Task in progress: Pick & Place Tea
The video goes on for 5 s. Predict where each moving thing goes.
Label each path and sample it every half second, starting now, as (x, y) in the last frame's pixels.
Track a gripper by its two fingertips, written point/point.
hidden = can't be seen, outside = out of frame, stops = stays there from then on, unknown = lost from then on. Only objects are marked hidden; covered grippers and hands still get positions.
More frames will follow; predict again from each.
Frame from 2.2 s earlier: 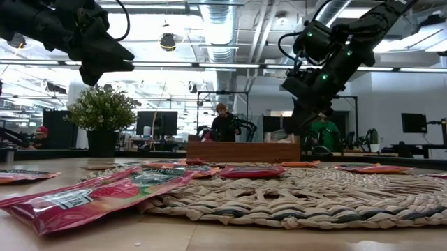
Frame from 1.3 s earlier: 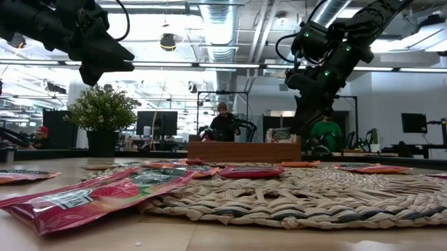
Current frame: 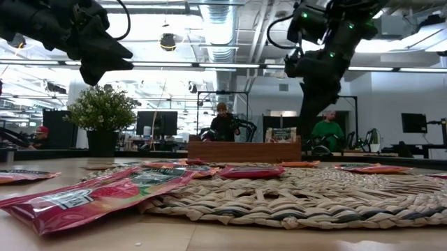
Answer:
robot's left gripper: (134, 65)/(133, 55) (134, 65)/(133, 56) (134, 65)/(133, 56) (134, 65)/(133, 56) (135, 65)/(133, 56) (134, 65)/(133, 55) (133, 65)/(132, 53) (128, 74)/(127, 63) (124, 85)/(124, 75) (125, 87)/(125, 78) (123, 89)/(123, 81)
robot's right gripper: (300, 125)/(301, 125) (301, 137)/(301, 137) (297, 137)/(297, 137) (298, 138)/(298, 138) (293, 135)/(293, 135) (294, 66)/(294, 66) (267, 65)/(267, 65) (241, 98)/(240, 101) (244, 137)/(244, 143) (236, 140)/(236, 142) (237, 158)/(236, 159)

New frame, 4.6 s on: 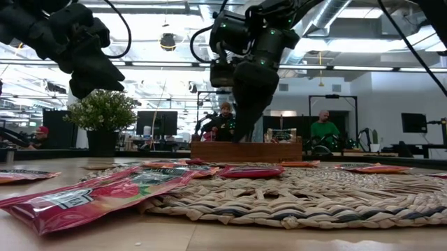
beige tea packet: (244, 165) (244, 165) (242, 163) (252, 141) (263, 119) (273, 98) (279, 115) (278, 124) (278, 130) (279, 135) (279, 138)
robot's right gripper: (235, 140)/(235, 142) (235, 160)/(235, 161) (239, 167)/(239, 167) (234, 149)/(234, 149) (250, 110)/(250, 110) (273, 89)/(273, 89) (283, 108)/(283, 108) (279, 118)/(279, 118) (279, 122)/(279, 122) (278, 127)/(278, 127) (281, 129)/(281, 128)

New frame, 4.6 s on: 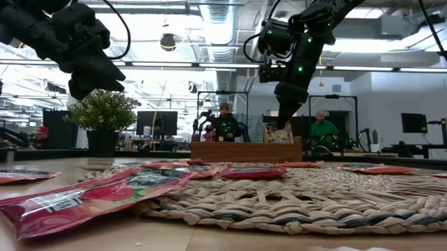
beige tea packet: (103, 167) (103, 167) (103, 167) (103, 167) (103, 167) (103, 167) (104, 166) (104, 166) (104, 165) (106, 165) (124, 130)
robot's left gripper: (125, 88)/(125, 78) (125, 88)/(125, 78) (125, 87)/(126, 78) (125, 87)/(125, 77) (134, 92)/(135, 82) (127, 133)/(125, 129) (138, 153)/(132, 154) (132, 152)/(124, 152) (128, 171)/(120, 172) (117, 174)/(116, 174) (127, 135)/(127, 135)
robot's right gripper: (278, 128)/(278, 128) (281, 129)/(282, 128) (296, 127)/(297, 124) (326, 86)/(327, 86) (346, 84)/(346, 85) (344, 88)/(344, 89) (342, 83)/(343, 85) (342, 84)/(343, 85) (342, 84)/(342, 85) (342, 84)/(342, 85) (337, 75)/(337, 77)

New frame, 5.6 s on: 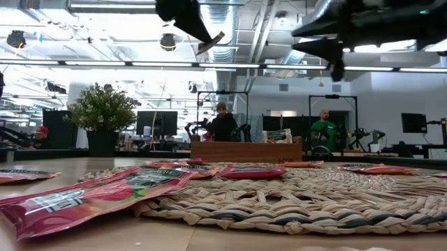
beige tea packet: (210, 43) (213, 50) (215, 56) (216, 60) (217, 61) (222, 70) (235, 82) (269, 93) (279, 104) (278, 114) (277, 125)
robot's left gripper: (214, 44)/(214, 44) (220, 55)/(220, 55) (219, 56)/(219, 56) (218, 57)/(218, 57) (219, 57)/(219, 57) (219, 57)/(219, 57) (212, 56)/(213, 60) (169, 93)/(170, 96) (156, 86)/(161, 83) (144, 66)/(149, 60) (142, 68)/(146, 60)
robot's right gripper: (290, 35)/(290, 46) (242, 36)/(244, 51) (219, 40)/(222, 53) (221, 47)/(223, 53) (223, 53)/(224, 55) (225, 58)/(225, 58) (233, 71)/(233, 71) (270, 78)/(270, 78) (282, 92)/(282, 92) (279, 103)/(279, 103) (277, 111)/(277, 111)

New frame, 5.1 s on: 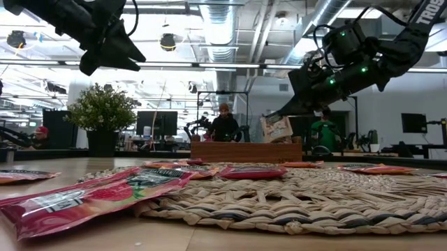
beige tea packet: (277, 127) (277, 130) (279, 135) (278, 138) (278, 140) stops
robot's left gripper: (142, 68)/(146, 60) (142, 68)/(146, 60) (142, 68)/(146, 60) (142, 68)/(146, 60) (142, 68)/(146, 60) (142, 68)/(146, 60) (142, 68)/(146, 60) (142, 68)/(146, 60) (142, 69)/(145, 61) (137, 76)/(140, 69) (136, 89)/(140, 84)
robot's right gripper: (278, 114)/(278, 114) (278, 117)/(278, 117) (279, 120)/(279, 120) (278, 120)/(282, 122) (277, 115)/(281, 117) (277, 119)/(280, 119) (281, 126)/(284, 126) (284, 127)/(287, 127) (303, 98)/(305, 99) (376, 73)/(374, 78) (436, 114)/(427, 115)

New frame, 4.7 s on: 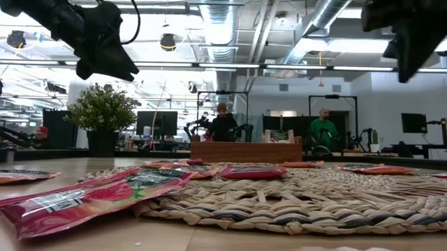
red tea packet: (443, 176) (443, 176) (443, 176) (443, 176) (442, 175) (424, 157) (342, 86) (256, 67) (238, 55) (220, 44) (205, 34)
robot's left gripper: (135, 79)/(139, 73) (136, 97)/(140, 92) (140, 100)/(144, 96) (141, 99)/(145, 95) (141, 99)/(145, 95) (142, 99)/(145, 95) (149, 91)/(153, 86) (174, 53)/(177, 44) (187, 44)/(191, 34) (195, 26)/(197, 13) (206, 31)/(208, 18)
robot's right gripper: (408, 79)/(404, 83) (439, 135)/(428, 135) (430, 157)/(421, 156) (441, 172)/(432, 170) (441, 181)/(434, 180) (432, 170)/(432, 170) (335, 86)/(335, 86) (253, 64)/(253, 64) (209, 33)/(209, 33) (206, 32)/(206, 32) (205, 31)/(205, 31)

